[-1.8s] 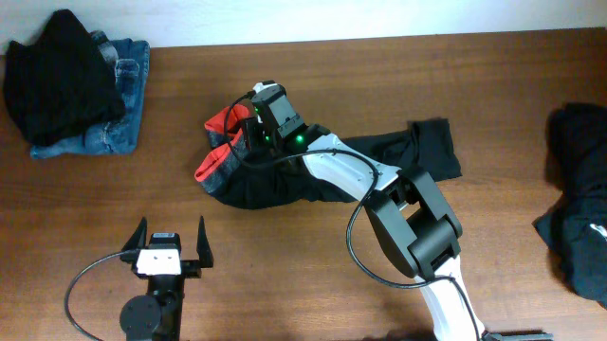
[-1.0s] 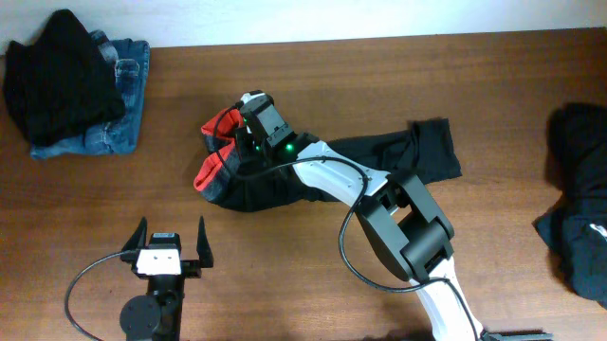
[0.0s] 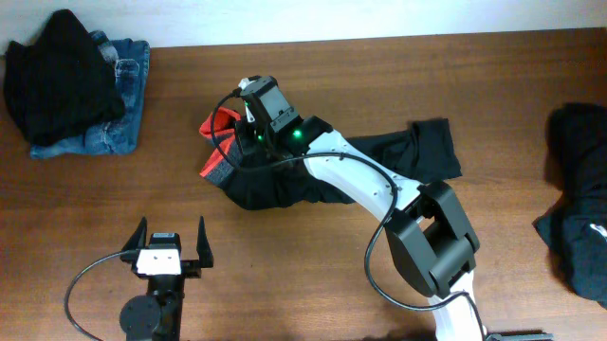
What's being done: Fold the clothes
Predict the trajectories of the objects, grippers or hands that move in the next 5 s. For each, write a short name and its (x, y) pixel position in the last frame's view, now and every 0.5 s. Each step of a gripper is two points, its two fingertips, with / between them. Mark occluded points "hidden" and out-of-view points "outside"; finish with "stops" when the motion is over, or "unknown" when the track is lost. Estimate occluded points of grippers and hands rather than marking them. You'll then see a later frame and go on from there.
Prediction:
black leggings with red waistband: (315, 165) (313, 166) (311, 167) (300, 175) stops
robot's left gripper: (147, 220)/(199, 218) (147, 220)/(199, 218) (147, 220)/(199, 218) (147, 220)/(199, 218) (147, 220)/(199, 218) (147, 220)/(199, 218) (181, 210)/(230, 226) (184, 197)/(232, 216) (217, 185)/(251, 185) (235, 185)/(266, 185) (217, 195)/(253, 191)
robot's right gripper: (241, 126)/(241, 125) (224, 132)/(225, 132) (209, 139)/(209, 139) (180, 157)/(193, 152) (242, 123)/(254, 122) (341, 106)/(361, 109) (359, 111)/(371, 114) (364, 119)/(375, 121) (375, 138)/(379, 138) (371, 138)/(373, 138) (367, 152)/(367, 152)

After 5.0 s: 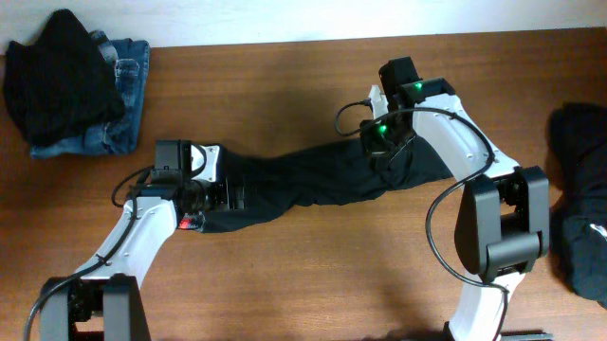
black leggings with red waistband: (298, 177) (298, 177) (298, 177) (300, 177) (301, 177) (300, 182) (297, 188) (293, 188) (292, 189) (304, 179) (319, 168)
robot's left gripper: (217, 195)/(253, 191) (234, 195)/(234, 195) (234, 204)/(234, 204) (230, 216)/(230, 216) (230, 227)/(230, 227) (227, 230)/(227, 230) (203, 238)/(203, 238) (191, 220)/(191, 220) (191, 218)/(191, 218) (191, 217)/(191, 217) (190, 207)/(190, 207)
robot's right gripper: (367, 152)/(367, 152) (367, 152)/(367, 152) (366, 162)/(366, 162) (380, 169)/(380, 169) (416, 170)/(416, 170) (468, 173)/(468, 173) (521, 190)/(521, 190) (443, 155)/(443, 155) (391, 166)/(392, 166) (390, 174)/(391, 174) (406, 160)/(407, 160)

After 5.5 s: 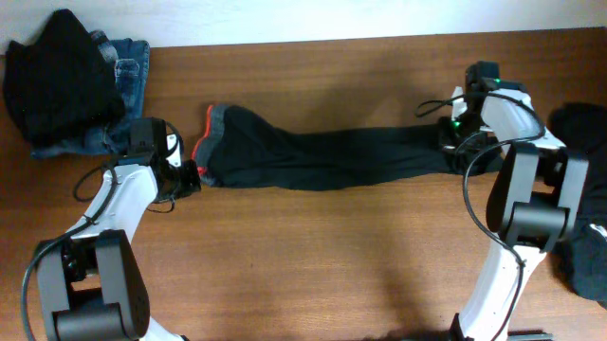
black leggings with red waistband: (334, 156) (336, 156) (336, 156) (335, 156) (334, 157) (328, 158) (325, 160) stops
robot's left gripper: (188, 187)/(188, 187) (186, 157)/(186, 157) (229, 135)/(229, 135) (241, 156)/(241, 156) (238, 164)/(238, 164) (220, 170)/(220, 170) (216, 171)/(216, 171) (202, 172)/(202, 172) stops
robot's right gripper: (447, 151)/(448, 151) (448, 151)/(448, 151) (447, 151)/(448, 151) (447, 151)/(448, 151) (447, 152)/(448, 152) (454, 146)/(457, 146) (477, 142)/(483, 142) (503, 108)/(512, 108) (449, 115)/(455, 115) (440, 128)/(446, 129) (440, 133)/(445, 133)

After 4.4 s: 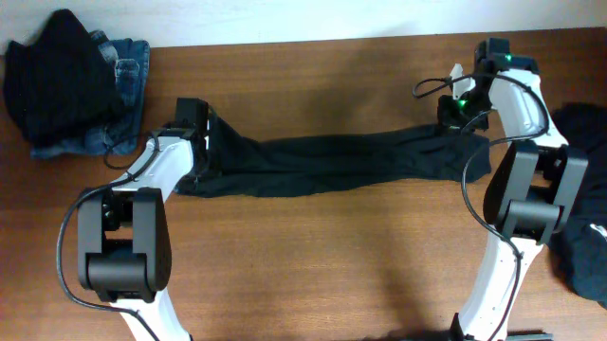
robot's left gripper: (201, 172)/(201, 172) (201, 172)/(201, 172) (201, 172)/(201, 172) (201, 172)/(201, 172) (201, 172)/(201, 172) (200, 172)/(200, 172) (200, 172)/(200, 172) (200, 172)/(200, 172) (197, 173)/(197, 173) (181, 177)/(181, 177) (177, 176)/(178, 176)
robot's right gripper: (438, 129)/(443, 130) (442, 129)/(447, 130) (450, 137)/(455, 137) (476, 143)/(482, 143) (492, 150)/(503, 151) (490, 127)/(510, 131) (431, 158)/(432, 159) (409, 163)/(412, 164) (431, 163)/(437, 164) (444, 166)/(451, 167) (454, 157)/(460, 159)

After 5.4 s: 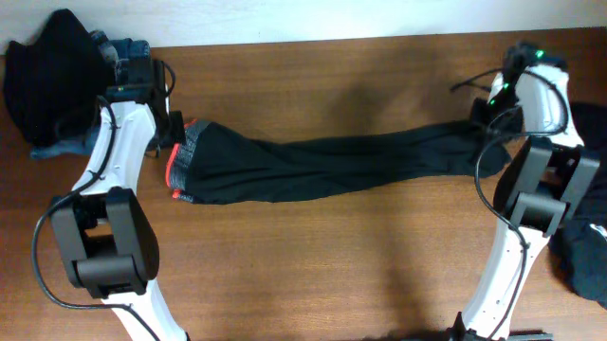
black leggings with red waistband: (322, 167) (322, 167) (322, 167) (324, 166) (324, 166) (326, 167) (333, 164) (340, 162) (347, 159) (361, 152) (360, 150)
robot's left gripper: (162, 142)/(164, 142) (210, 161)/(210, 161) (283, 155)/(283, 155) (296, 168)/(296, 168) (298, 170)/(298, 170) (273, 194)/(273, 194) (235, 188)/(235, 188) (216, 183)/(216, 183) (196, 185)/(196, 185) (181, 185)/(181, 185) (213, 135)/(213, 135)
robot's right gripper: (470, 135)/(487, 141) (465, 119)/(475, 122) (397, 131)/(404, 132) (355, 147)/(362, 146) (355, 166)/(362, 165) (369, 166)/(377, 165) (405, 163)/(413, 164) (400, 162)/(408, 163) (412, 158)/(426, 158) (434, 153)/(451, 154) (424, 149)/(444, 150)

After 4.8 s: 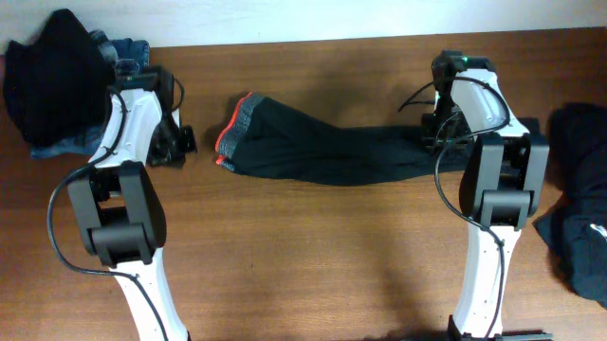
black leggings with red waistband: (364, 151) (355, 150) (346, 151) (340, 152) (335, 152) (331, 151) (330, 151) (325, 150) (316, 149) (312, 149) (308, 149)
robot's left gripper: (183, 165)/(183, 165) (256, 130)/(256, 130) (266, 138)/(266, 138) (254, 144)/(254, 144) (239, 148)/(239, 148) (217, 151)/(217, 151) (215, 151)/(215, 151) (212, 151)/(212, 151) (198, 152)/(198, 152) (182, 154)/(182, 154) (182, 154)/(182, 154)
robot's right gripper: (431, 151)/(447, 152) (419, 149)/(439, 149) (399, 152)/(419, 151) (395, 156)/(415, 155) (396, 159)/(427, 156) (402, 156)/(438, 153) (414, 151)/(451, 153) (414, 150)/(453, 154) (437, 144)/(476, 151) (433, 138)/(470, 148) (415, 135)/(452, 149)

